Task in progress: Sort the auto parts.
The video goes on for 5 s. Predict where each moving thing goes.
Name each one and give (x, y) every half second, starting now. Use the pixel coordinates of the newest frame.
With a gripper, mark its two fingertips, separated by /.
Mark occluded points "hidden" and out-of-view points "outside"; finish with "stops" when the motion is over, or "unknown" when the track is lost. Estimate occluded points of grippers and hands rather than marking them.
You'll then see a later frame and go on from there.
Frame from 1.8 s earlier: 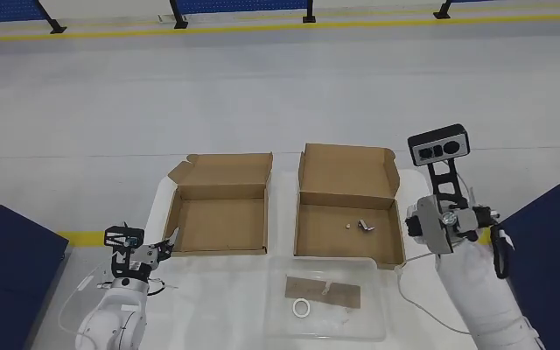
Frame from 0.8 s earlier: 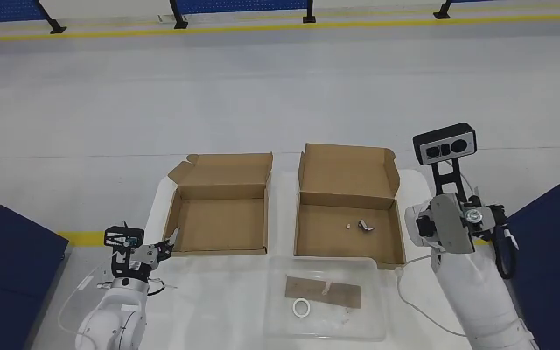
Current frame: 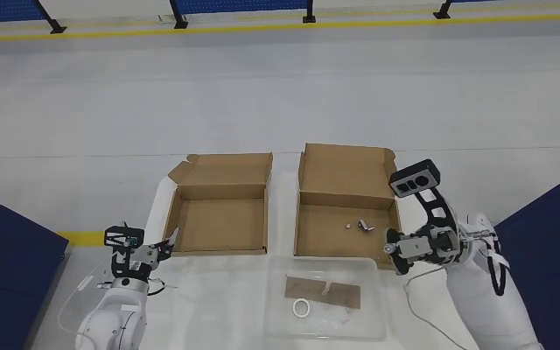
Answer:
small metal bolt: (389, 248) (374, 262) (355, 248) (342, 232) (328, 231) (326, 228) hidden hidden hidden hidden hidden
robot's right gripper: (395, 251)/(393, 252) (380, 265)/(379, 265) (352, 247)/(352, 247) (345, 237)/(345, 237) (326, 231)/(327, 231) (323, 233)/(324, 233) (324, 221)/(325, 221) (327, 225)/(327, 225) (332, 227)/(333, 227) stops

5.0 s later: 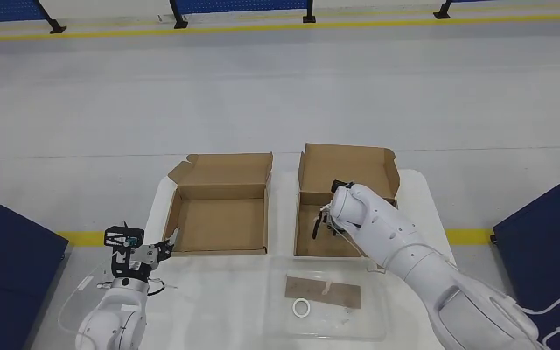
robot's left gripper: (128, 222)/(183, 228) (128, 222)/(183, 228) (128, 222)/(183, 228) (128, 222)/(183, 228) (128, 222)/(183, 228) (128, 222)/(183, 228) (128, 222)/(183, 228) (128, 222)/(183, 228) (155, 221)/(206, 236) (184, 220)/(230, 248) (198, 219)/(241, 255)
robot's right gripper: (330, 227)/(333, 228) (322, 219)/(337, 225) (309, 202)/(349, 220) (306, 201)/(346, 218) (321, 192)/(348, 223) (363, 212)/(365, 244) (377, 224)/(373, 255) stops

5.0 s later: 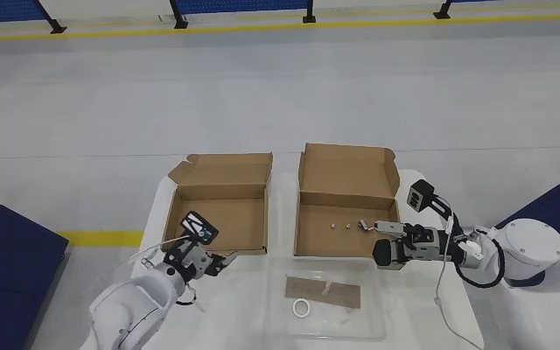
robot's left gripper: (198, 219)/(241, 255) (226, 226)/(260, 274) (271, 242)/(290, 302) (278, 252)/(292, 313) (298, 270)/(300, 332) (302, 272)/(304, 333) (303, 272)/(306, 329) (301, 274)/(304, 329) (302, 272)/(306, 326) (303, 291)/(303, 313) (301, 292)/(302, 310)

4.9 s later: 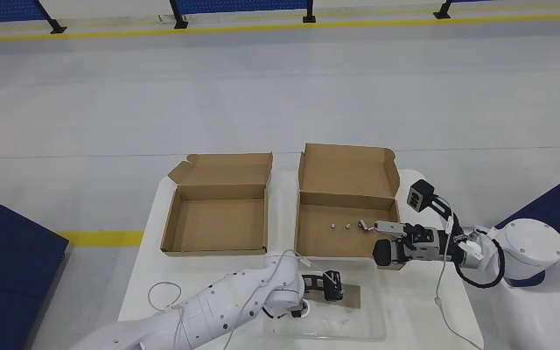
silver-white metal ring: (301, 308) (301, 308) (301, 308) (300, 309) (301, 310) (306, 302) (311, 297) (312, 289) (313, 278) (313, 268) (309, 254)
robot's left gripper: (301, 292)/(302, 311) (300, 296)/(301, 308) (301, 297)/(301, 307) (300, 295)/(300, 308) (301, 302)/(301, 304) (303, 294)/(303, 296) (313, 289)/(313, 291) (318, 272)/(318, 273) (316, 273)/(317, 274) (317, 258)/(317, 260) (315, 242)/(315, 244)

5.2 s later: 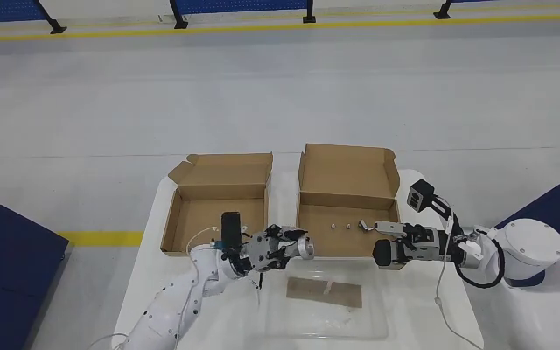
silver-white metal ring: (306, 248) (305, 258) (305, 252) (303, 251) (282, 264) (278, 267) (278, 265) (278, 264) (279, 266) (272, 264) (269, 265)
robot's left gripper: (310, 234)/(310, 236) (308, 243)/(308, 245) (307, 236)/(308, 239) (304, 232)/(305, 236) (279, 246)/(281, 250) (276, 246)/(278, 250) (235, 227)/(237, 231) (273, 240)/(275, 245) (269, 239)/(271, 244) (277, 241)/(279, 246) (267, 240)/(269, 245)

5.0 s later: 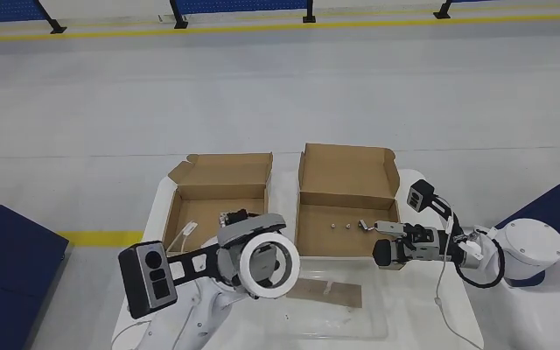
silver-white metal ring: (269, 265) (255, 256) (265, 259) (269, 260) (270, 257) (272, 254) (276, 249) (293, 243) (295, 245) (295, 231) (291, 222)
robot's left gripper: (265, 239)/(267, 244) (252, 229)/(254, 234) (263, 233)/(265, 238) (263, 233)/(265, 238) (264, 230)/(266, 235) (268, 230)/(270, 234) (283, 224)/(284, 228) (297, 233)/(298, 236) (306, 233)/(307, 236) (295, 221)/(296, 222) (286, 210)/(287, 211)

